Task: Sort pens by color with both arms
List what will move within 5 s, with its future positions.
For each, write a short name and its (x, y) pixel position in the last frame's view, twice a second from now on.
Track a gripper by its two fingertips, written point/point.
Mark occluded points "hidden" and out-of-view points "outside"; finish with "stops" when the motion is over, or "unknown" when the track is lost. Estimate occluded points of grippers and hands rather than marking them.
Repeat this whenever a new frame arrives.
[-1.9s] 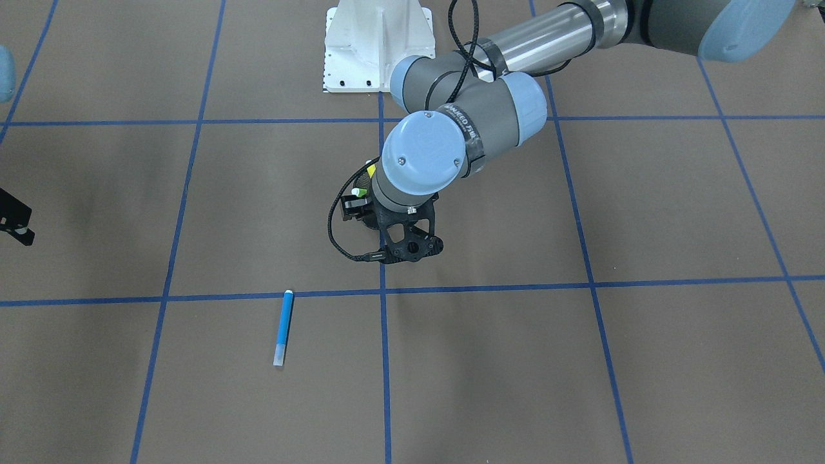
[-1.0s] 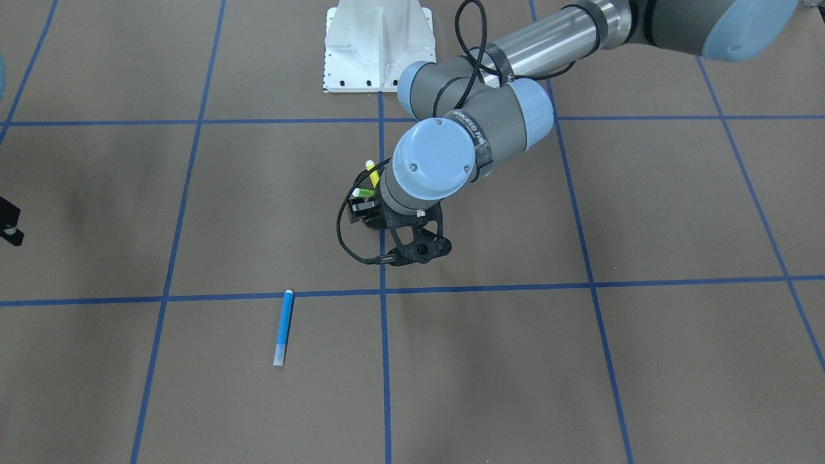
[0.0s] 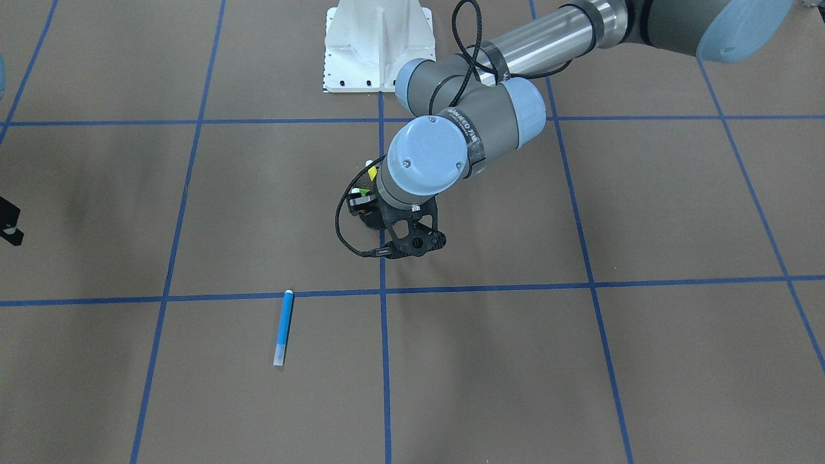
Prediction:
red and white marker: hidden hidden hidden hidden hidden hidden (374, 184) (375, 223) (374, 270) (368, 304) (362, 337)
robot's left gripper: (396, 200)/(365, 206) (390, 197)/(365, 201) (386, 198)/(368, 201) (388, 199)/(368, 202) (386, 202)/(373, 204) (380, 198)/(371, 199) (387, 175)/(377, 175) (400, 201)/(388, 201) (382, 260)/(371, 260) (365, 304)/(353, 305) (369, 319)/(358, 321)

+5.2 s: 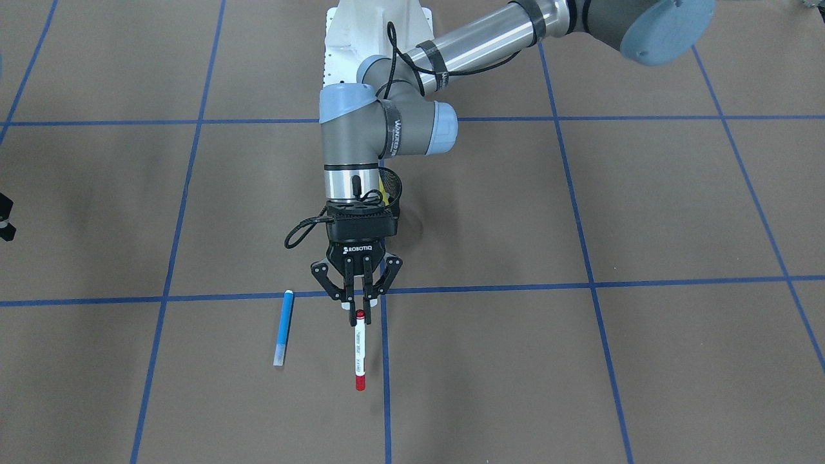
red and white marker: (360, 349) (354, 348) (349, 347) (345, 345) (341, 340) (337, 337) (332, 336) stops
robot's left gripper: (366, 323)/(355, 325) (357, 328)/(346, 329) (355, 326)/(344, 327) (351, 322)/(340, 323) (351, 317)/(336, 318) (359, 306)/(316, 308) (351, 299)/(304, 298) (430, 312)/(385, 312) (554, 304)/(515, 305) (604, 298)/(570, 301) (606, 295)/(571, 299)
robot's right gripper: (13, 236)/outside (10, 236)/outside (7, 236)/outside (7, 236)/outside (8, 237)/outside (8, 237)/outside (13, 242)/outside (79, 253)/(21, 251) (236, 215)/(186, 215) (334, 189)/(289, 197) (368, 188)/(329, 196)

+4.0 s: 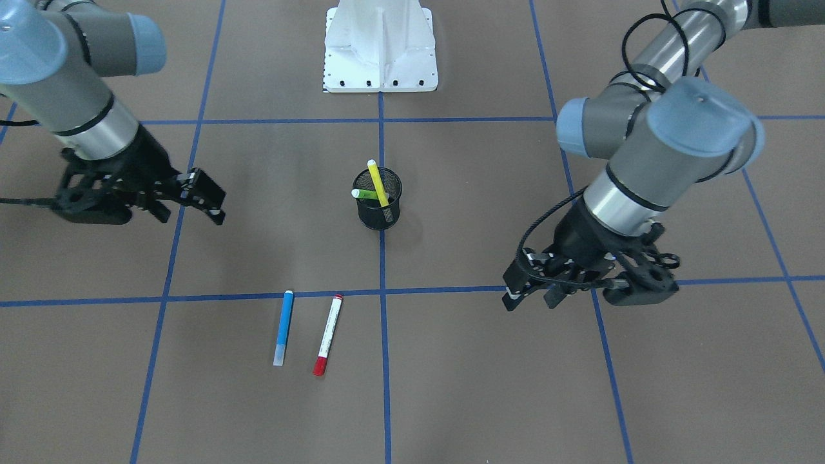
green highlighter pen: (371, 196) (371, 196) (371, 196) (372, 197) (373, 198) (374, 198) (374, 198) (373, 198) (366, 193) (359, 189) (360, 213)
robot's left gripper: (544, 304)/(506, 306) (603, 298)/(568, 302) stops
robot's right gripper: (222, 220)/(172, 219) (328, 189)/(283, 197) (365, 187)/(326, 196) (380, 195)/(346, 203) (372, 194)/(356, 198) (371, 193)/(355, 197) (371, 198)/(355, 201) (372, 200)/(358, 203) (369, 198)/(361, 200) (358, 181)/(349, 183) (339, 202)/(329, 205)

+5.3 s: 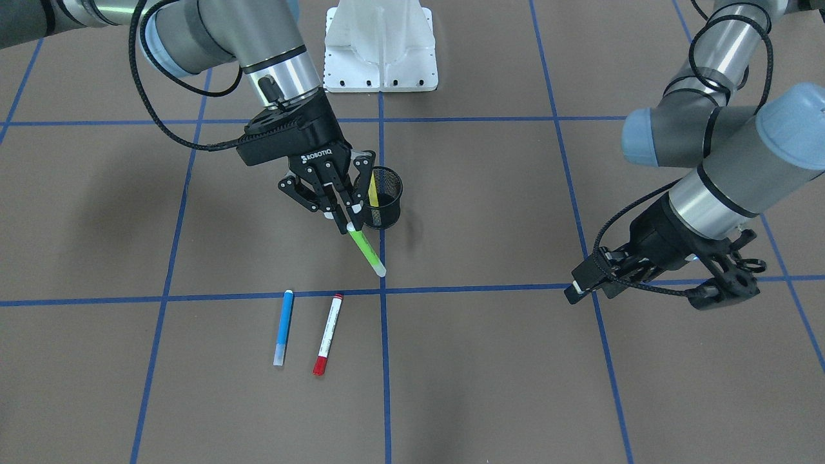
green highlighter pen: (366, 249) (373, 292) (379, 331) (377, 330) (375, 327) (374, 322) (373, 317) (367, 312) (361, 308) stops
robot's left gripper: (604, 295)/(569, 299) (606, 295)/(571, 299) (606, 294)/(571, 299) (606, 294)/(571, 299) (606, 295)/(571, 299) (606, 294)/(570, 299) (606, 294)/(570, 299) (603, 294)/(566, 299) (575, 278)/(540, 287) (487, 184)/(448, 192) (428, 143)/(389, 150)
robot's right gripper: (357, 229)/(347, 232) (385, 277)/(373, 278) (386, 307)/(375, 306) (384, 307)/(373, 306) (382, 308)/(371, 307) (376, 313)/(366, 312) (377, 312)/(363, 311) (398, 290)/(363, 289) (366, 261)/(324, 265) (273, 250)/(213, 254) (170, 242)/(117, 240)

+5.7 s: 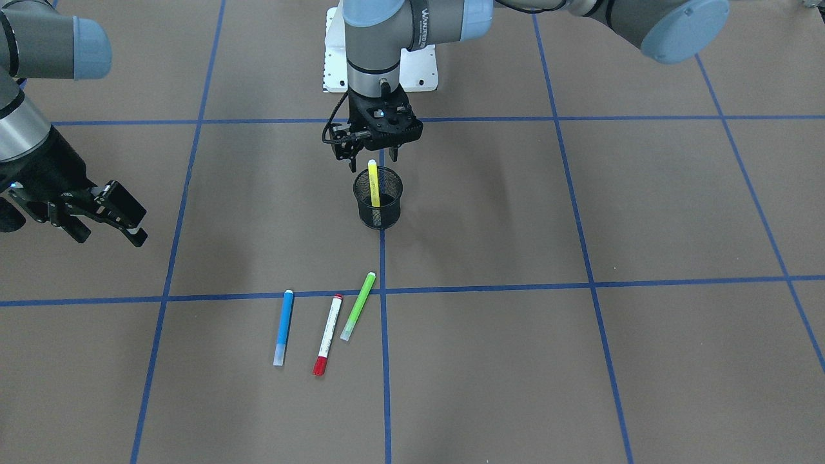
yellow highlighter pen: (375, 192) (375, 192) (375, 192) (376, 192) (386, 198) (396, 205) (404, 247) (409, 318) (407, 342) stops
robot's left gripper: (391, 159)/(354, 168) (389, 162)/(355, 170) (383, 164)/(360, 170) (374, 165)/(366, 167) (375, 144)/(366, 145) (398, 151)/(388, 153) (400, 247)/(390, 248) (416, 309)/(407, 309) (410, 311)/(401, 311) (415, 307)/(393, 307) (425, 301)/(378, 301)

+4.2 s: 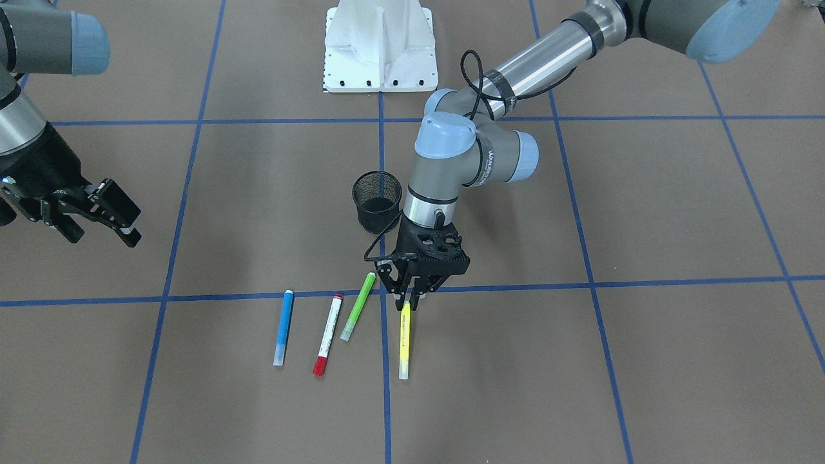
robot's left gripper: (409, 308)/(399, 309) (424, 302)/(383, 303) (444, 296)/(396, 298) (593, 271)/(535, 271) (763, 246)/(701, 241) outside/(786, 202) outside/(791, 181) stops
robot's right gripper: (137, 243)/(83, 239) (138, 242)/(85, 239) (132, 244)/(79, 240) (108, 251)/(52, 247) (53, 263)/outside outside outside outside outside stops

